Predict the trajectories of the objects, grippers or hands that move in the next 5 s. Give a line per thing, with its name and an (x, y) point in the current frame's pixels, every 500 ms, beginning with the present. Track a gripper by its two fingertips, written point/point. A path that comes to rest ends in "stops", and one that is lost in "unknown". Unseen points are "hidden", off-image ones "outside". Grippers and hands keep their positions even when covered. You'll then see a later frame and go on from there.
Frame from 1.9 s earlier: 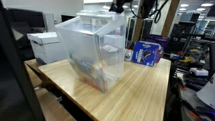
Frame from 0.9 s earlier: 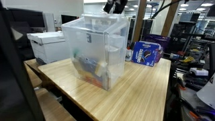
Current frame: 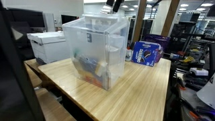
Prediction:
clear plastic bin: (97, 50) (97, 50) (97, 50) (97, 50) (98, 50) (99, 50) (98, 48) (97, 47) (97, 47) (97, 46) (99, 46)
red block: (89, 79) (89, 79) (89, 79) (89, 79) (90, 79) (91, 79) (91, 78) (91, 77) (91, 77) (92, 76) (93, 75)
long yellow block: (86, 74) (86, 74) (86, 74) (86, 74) (87, 74) (87, 74) (88, 73) (88, 72) (88, 72) (89, 72) (91, 71)
orange and green block: (97, 83) (97, 83) (97, 83) (97, 83) (99, 83) (100, 82) (101, 80) (101, 78) (101, 78) (102, 77) (104, 75)
green and white block: (77, 54) (77, 54) (77, 54) (77, 54) (78, 54) (79, 54) (79, 54) (80, 54) (80, 54) (81, 54) (83, 54)
white and yellow block: (100, 69) (100, 69) (100, 69) (100, 69) (102, 69) (103, 69) (104, 67) (105, 65) (105, 65) (107, 64) (108, 62)
large blue block: (90, 65) (90, 65) (90, 65) (90, 65) (92, 65) (93, 65) (93, 64) (94, 63) (94, 63) (95, 62) (97, 62)
wrapped snack bar: (106, 80) (106, 80) (106, 80) (106, 80) (108, 80) (109, 80) (110, 77) (111, 75) (111, 75) (112, 73) (113, 71)
robot gripper: (109, 6)/(115, 12) (106, 4)/(111, 10) (105, 12)/(109, 15) (109, 19)/(111, 17) (113, 25)/(114, 22) (114, 27)/(114, 24) (114, 28)/(114, 24) (113, 27)/(112, 23) (111, 23)/(110, 20) (110, 20)/(109, 17) (111, 21)/(109, 17)

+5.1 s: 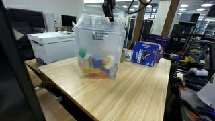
clear plastic bin: (99, 45) (97, 43) (97, 43) (89, 47) (88, 53) (93, 54) (89, 62) (90, 62) (91, 62) (91, 61) (92, 58)
red block: (94, 75) (90, 71) (87, 69) (78, 70) (83, 78) (86, 77) (82, 78) (86, 79) stops
long yellow block: (91, 71) (88, 66) (84, 64) (78, 64) (87, 73) (89, 73) hidden hidden hidden hidden (89, 73)
orange and green block: (104, 75) (99, 72) (96, 71) (88, 74) (94, 80) (94, 78) (92, 75) stops
green and white block: (84, 54) (81, 50) (79, 47) (84, 49) (90, 58) (86, 57) hidden hidden hidden hidden hidden
white and yellow block: (109, 62) (104, 60) (101, 58) (108, 63) (124, 71) (127, 70) hidden hidden hidden hidden hidden
large blue block: (98, 62) (94, 58) (92, 56) (99, 61) (119, 66) (121, 66) hidden hidden hidden hidden hidden
wrapped snack bar: (113, 71) (108, 70) (105, 69) (101, 73) (108, 82) (104, 84) (105, 83) (107, 83) (107, 82) (107, 82) hidden
robot gripper: (112, 21)/(110, 18) (112, 18)/(110, 15) (113, 17)/(112, 15) (117, 20)/(116, 18) (122, 25)/(121, 23) (127, 26)/(125, 23) (129, 26)/(127, 23) (129, 25)/(128, 22) (129, 24)/(128, 22) (129, 24)/(127, 21) (128, 19)/(127, 17)

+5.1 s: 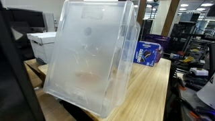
clear plastic bin: (92, 57) (95, 58) (100, 57) (103, 56) (106, 55) (111, 53) (112, 52) (111, 54) (115, 55) (122, 54) (130, 52)
orange and green block: (92, 75) (93, 75) (93, 75) (95, 75) (96, 74) (98, 72) (100, 71) stops
robot gripper: (128, 18)/(127, 15) (126, 17)/(125, 14) (125, 16)/(125, 13) (126, 15)/(125, 12) (127, 14)/(127, 11) (129, 14)/(129, 11) (128, 14)/(128, 11) (128, 11)/(128, 9) (132, 11)/(132, 8) (136, 10)/(136, 8) (142, 13)/(142, 10)

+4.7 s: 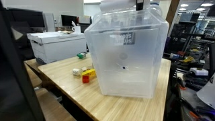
clear plastic bin: (127, 52) (133, 52) (135, 52) (134, 49) (134, 48) (137, 52) (140, 54) stops
robot gripper: (139, 10)/(139, 8) (145, 15)/(145, 12) (147, 17)/(146, 14) (146, 15)/(145, 12) (145, 14)/(145, 11) (143, 19)/(141, 15) (132, 13)/(131, 8) outside outside (153, 8)/(167, 8) (153, 10)/(167, 10)

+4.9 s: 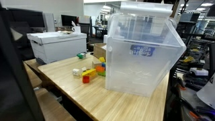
clear plastic bin: (141, 54) (143, 54) (152, 64) (154, 96) (153, 97) (151, 92) (150, 91) (150, 91) (147, 96) (143, 96) (138, 94)
robot gripper: (153, 10)/(167, 10) (156, 11)/(169, 11) (154, 32)/(161, 32) (146, 70)/(141, 68) (134, 79)/(133, 75) (132, 72)/(132, 69) (146, 72)/(143, 68) (160, 81)/(155, 75) (162, 88)/(162, 82) (158, 86)/(160, 81) (152, 79)/(154, 75)

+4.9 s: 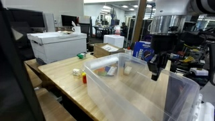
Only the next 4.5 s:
clear plastic bin: (140, 94) (133, 92) (124, 90) (117, 89) (113, 90) (111, 92) stops
orange and green block: (101, 71) (101, 71) (99, 70) (97, 69) (96, 69) stops
robot gripper: (154, 80)/(156, 76) (145, 76)/(147, 72) (137, 72)/(138, 69) (132, 72)/(133, 69) (132, 69)/(131, 66) (141, 52)/(135, 50) (145, 40)/(141, 39) (149, 29)/(147, 27) (153, 19)/(152, 17) (154, 18)/(153, 16)

